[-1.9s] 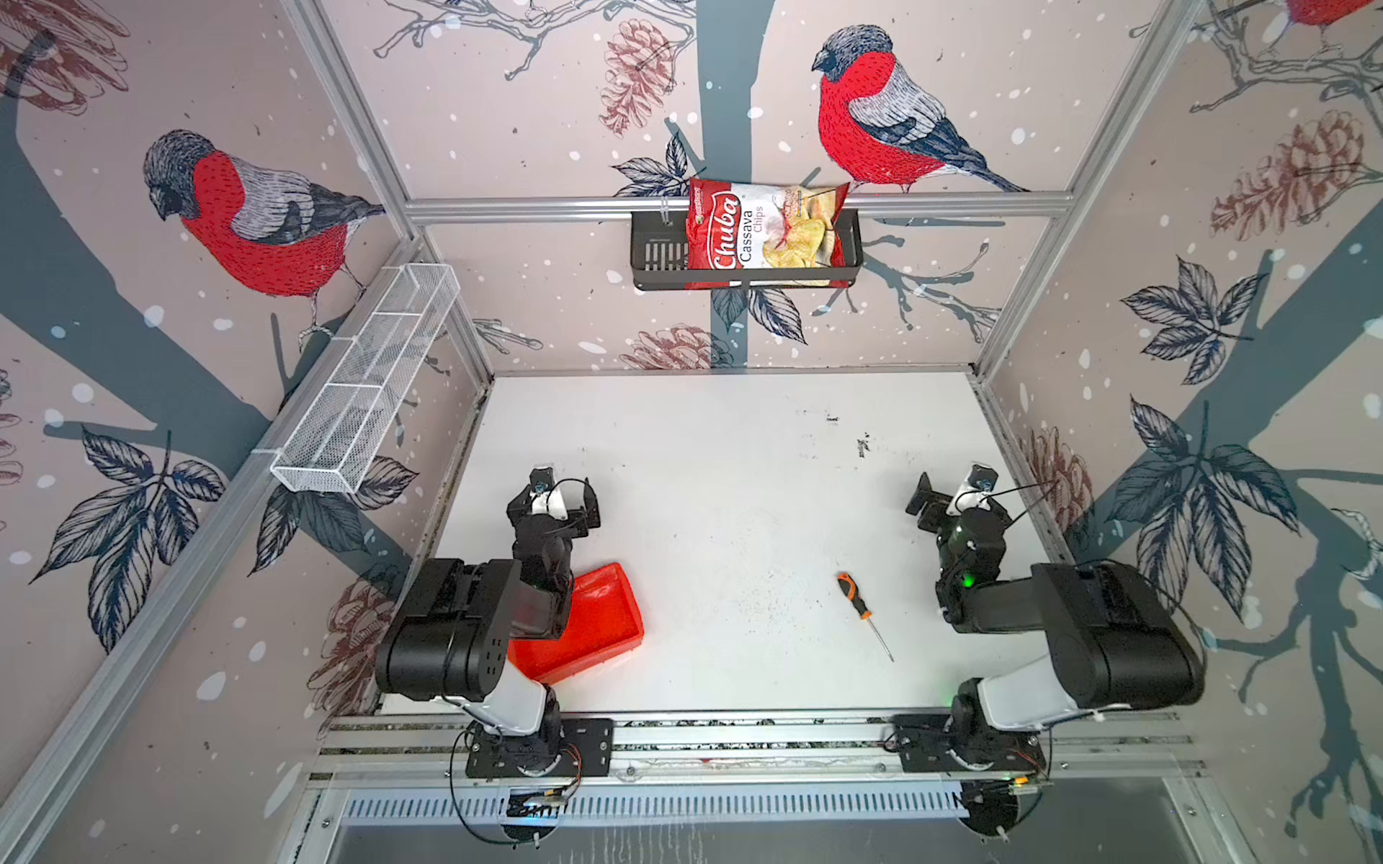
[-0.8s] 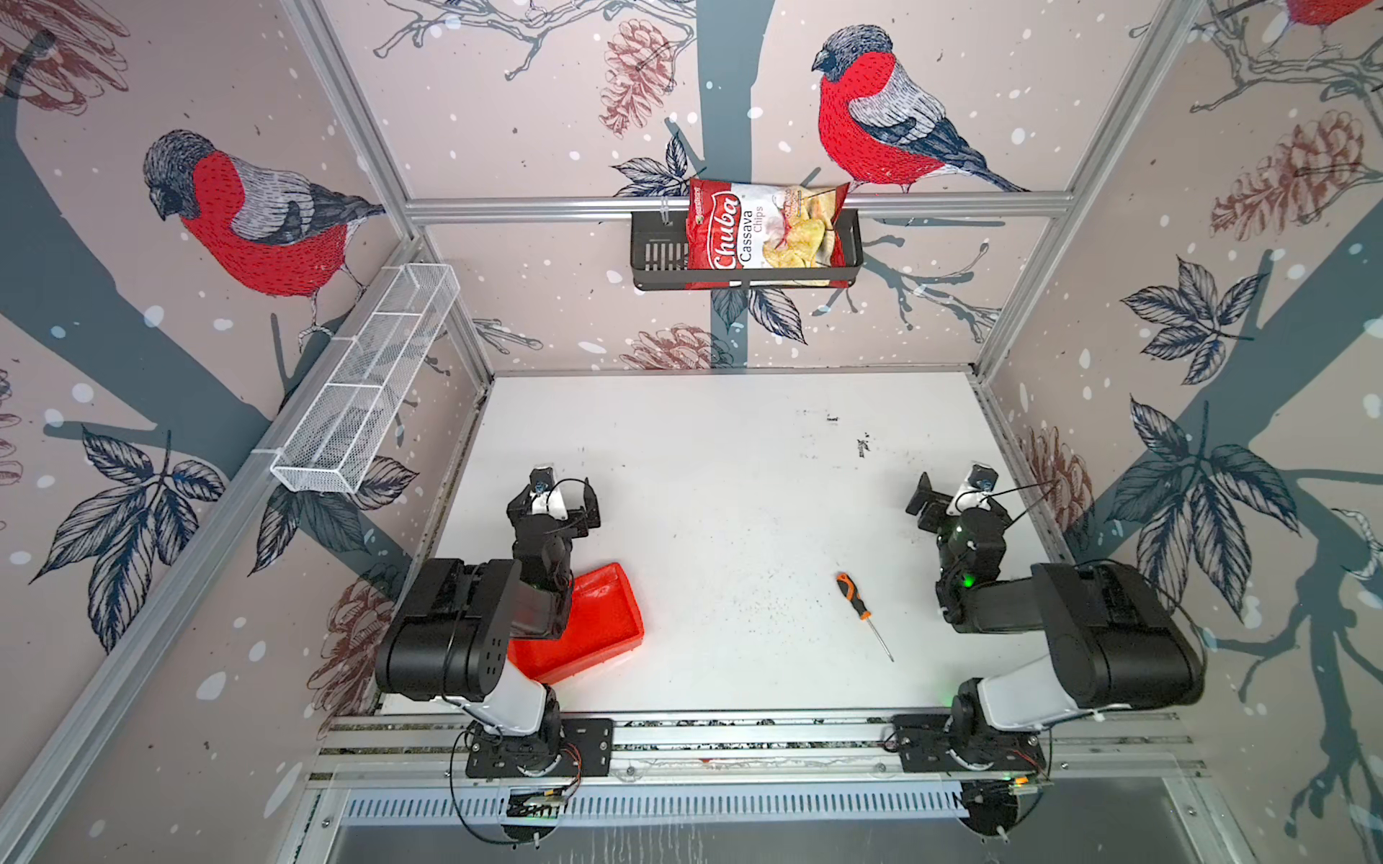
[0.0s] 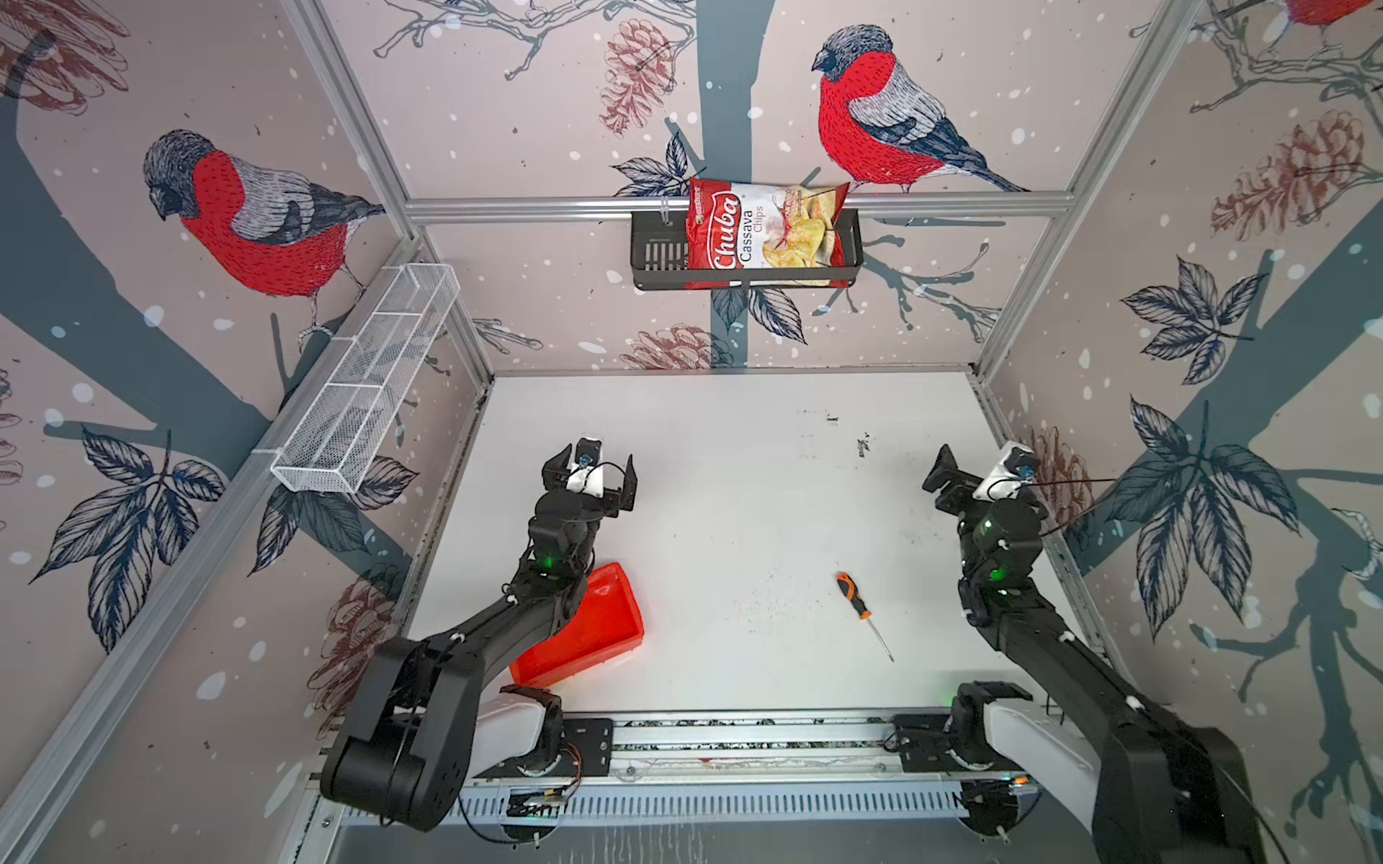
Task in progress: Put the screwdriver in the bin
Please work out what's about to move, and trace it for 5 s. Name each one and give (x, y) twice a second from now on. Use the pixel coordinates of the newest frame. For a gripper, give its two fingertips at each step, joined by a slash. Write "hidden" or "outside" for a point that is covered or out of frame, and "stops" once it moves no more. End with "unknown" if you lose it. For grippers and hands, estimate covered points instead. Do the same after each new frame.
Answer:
orange and black screwdriver: (862, 611) (862, 611) (862, 611) (862, 611) (862, 611) (861, 611) (858, 597) (849, 542) (833, 494) (818, 481) (811, 480)
robot's left gripper: (573, 446)/(630, 456) (648, 462)/(687, 505) (666, 491)/(695, 543) (669, 496)/(694, 550) (670, 498)/(695, 553) (671, 501)/(695, 555) (671, 500)/(696, 554) (664, 470)/(703, 505) (720, 473)/(757, 490) (783, 471)/(813, 489) (806, 465)/(822, 478)
robot's right gripper: (944, 448)/(1000, 468) (892, 454)/(950, 454) (819, 511)/(872, 503) (818, 571)/(871, 568) (835, 590)/(870, 589) (844, 585)/(860, 585) (846, 573)/(861, 573) (843, 513)/(856, 515) (835, 456)/(846, 461) (824, 447)/(833, 450) (817, 449)/(825, 449)

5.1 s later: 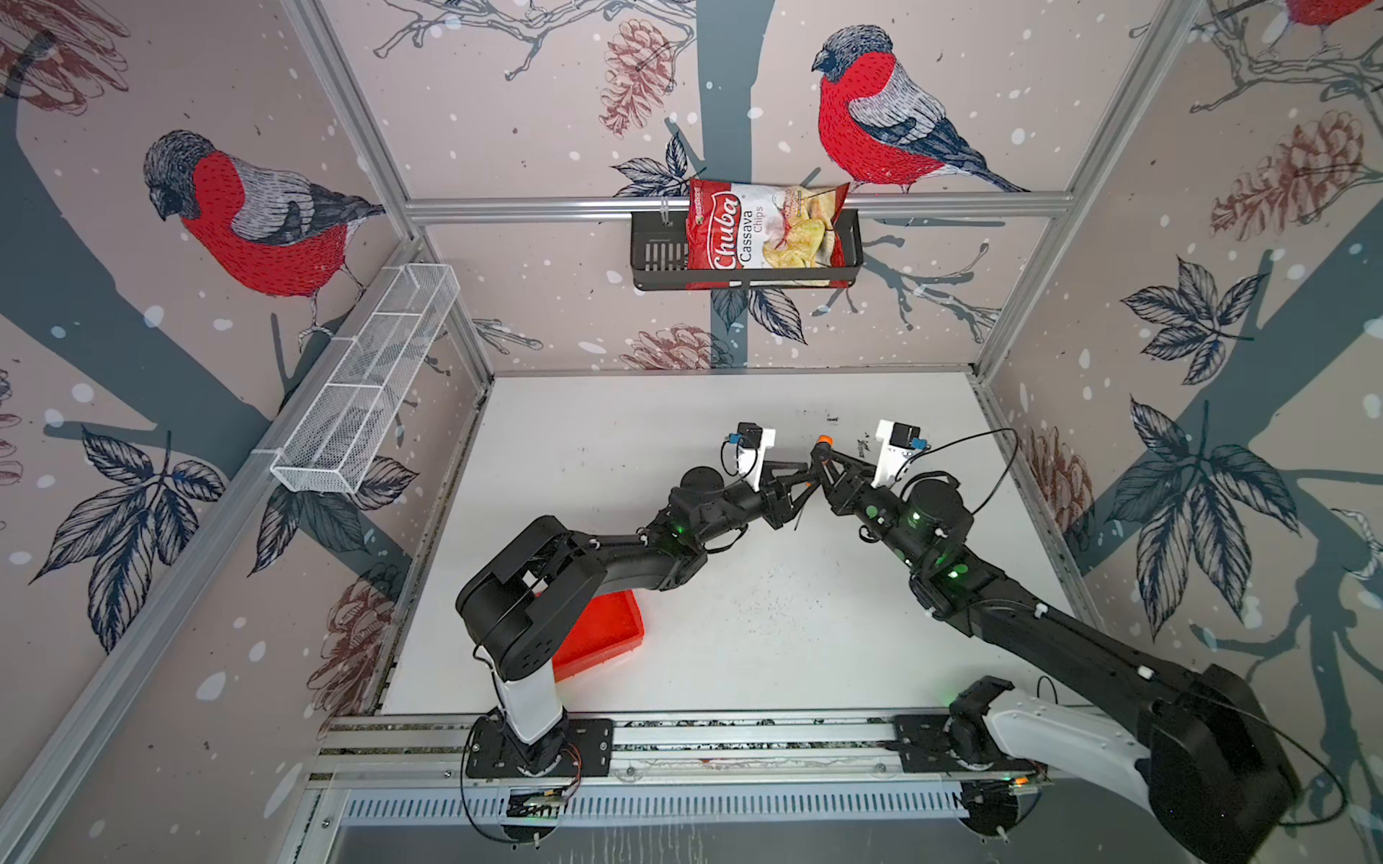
robot's left gripper: (809, 466)/(823, 477) (815, 472)/(819, 476) (805, 468)/(812, 475) (779, 490)/(786, 499) (712, 504)/(718, 515) (638, 540)/(642, 552) (602, 579)/(605, 591) (590, 592)/(594, 604) (587, 595)/(591, 606) (577, 602)/(582, 613) (576, 615)/(580, 626)
robot's right gripper: (814, 451)/(823, 451) (811, 452)/(820, 453) (806, 449)/(837, 443) (812, 472)/(855, 447) (790, 523)/(822, 472) (750, 567)/(765, 505) (731, 583)/(740, 519) (716, 620)/(714, 552) stops

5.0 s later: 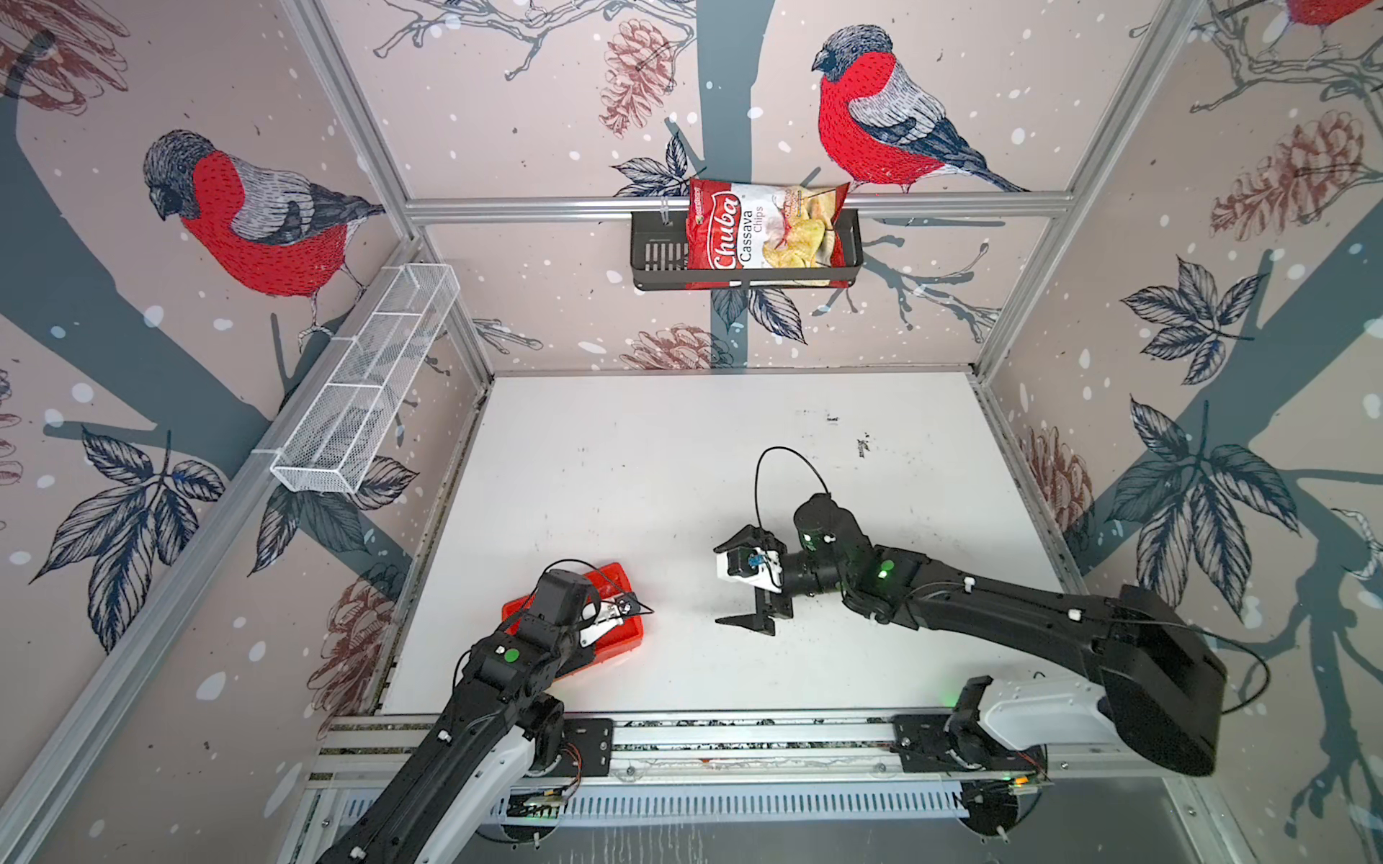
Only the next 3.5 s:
robot's left gripper: (576, 615)/(580, 626) (573, 603)/(584, 637) (588, 553)/(610, 600) (609, 489)/(650, 530) (572, 469)/(625, 485) (540, 496)/(595, 497) (527, 493)/(583, 487) (530, 485)/(584, 479)
robot's right gripper: (717, 620)/(715, 553) (718, 620)/(716, 553) (723, 608)/(725, 542) (761, 553)/(783, 497) (851, 491)/(902, 471) (937, 499)/(994, 515) (925, 485)/(979, 498) (917, 474)/(970, 485)

